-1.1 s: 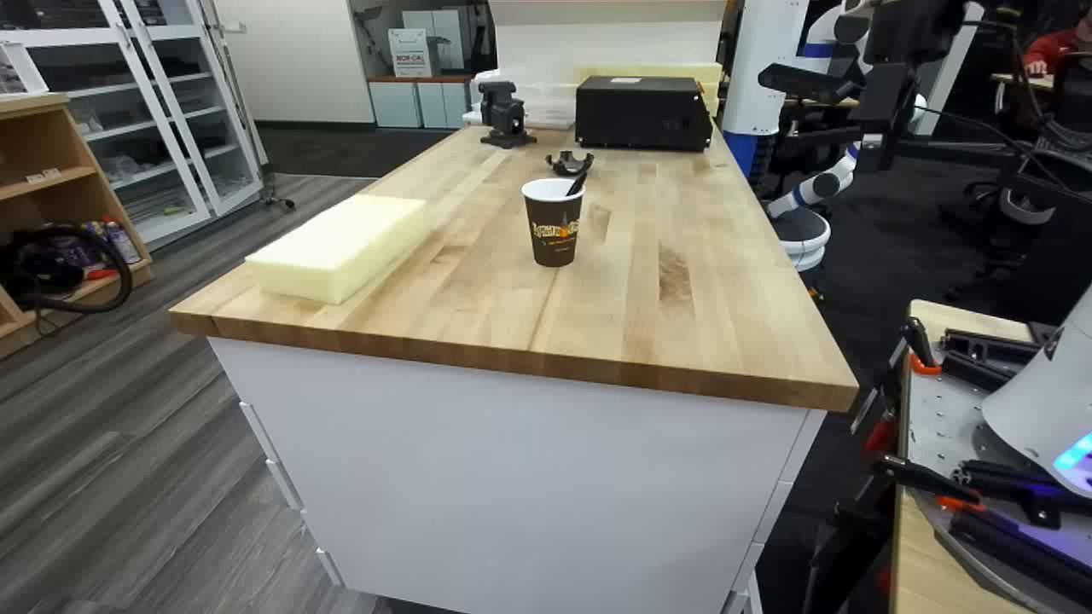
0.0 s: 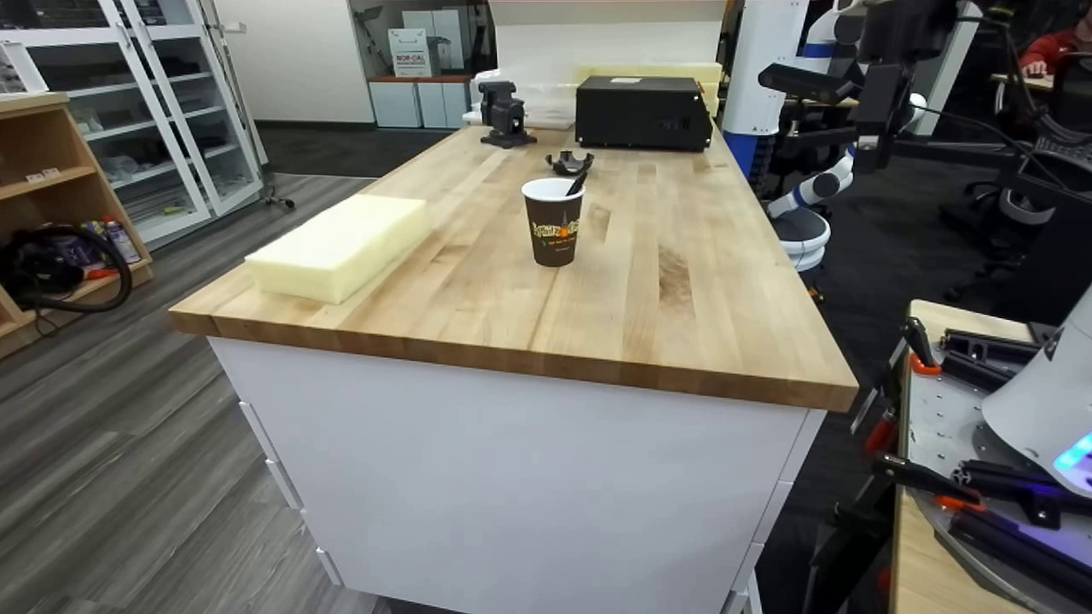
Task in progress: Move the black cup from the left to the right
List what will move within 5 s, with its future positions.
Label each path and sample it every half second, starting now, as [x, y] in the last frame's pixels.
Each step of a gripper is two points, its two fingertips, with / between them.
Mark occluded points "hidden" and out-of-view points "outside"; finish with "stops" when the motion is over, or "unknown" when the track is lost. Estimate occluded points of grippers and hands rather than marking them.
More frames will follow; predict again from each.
black paper cup: [553, 220] [553, 220] [553, 220] [553, 220] [553, 220] [553, 220] [553, 220] [568, 220] [567, 217] [591, 209] [616, 201]
black plastic utensil: [567, 201] [567, 201] [567, 201] [567, 201] [567, 201] [567, 201] [567, 201] [561, 203] [560, 203] [583, 198] [606, 193]
robot gripper: [863, 172]/[877, 167] [802, 162]/[802, 153] [723, 150]/[722, 138] [654, 134]/[659, 122] [612, 139]/[617, 125] [583, 173]/[588, 156] [565, 196]/[570, 179] [566, 193]/[568, 188] [565, 191]/[567, 188] [589, 185]/[590, 180] [613, 178]/[613, 173]

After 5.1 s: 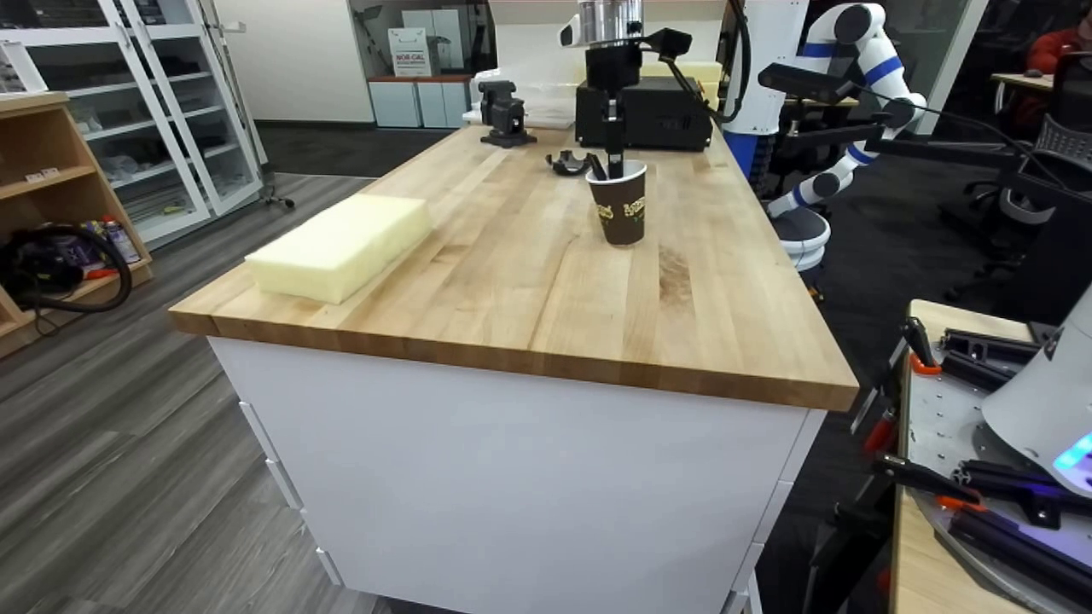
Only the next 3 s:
black paper cup: [619, 200] [656, 169] [677, 148] [674, 152] [667, 164] stops
black plastic utensil: [609, 193] [650, 163] [671, 144] [668, 149] [662, 160] [657, 164] [653, 165]
robot gripper: [616, 177]/[616, 172] [657, 147]/[657, 142] [679, 126]/[679, 121] [677, 130]/[677, 125] [672, 143]/[672, 138] [668, 148]/[669, 140] [665, 150]/[667, 142]

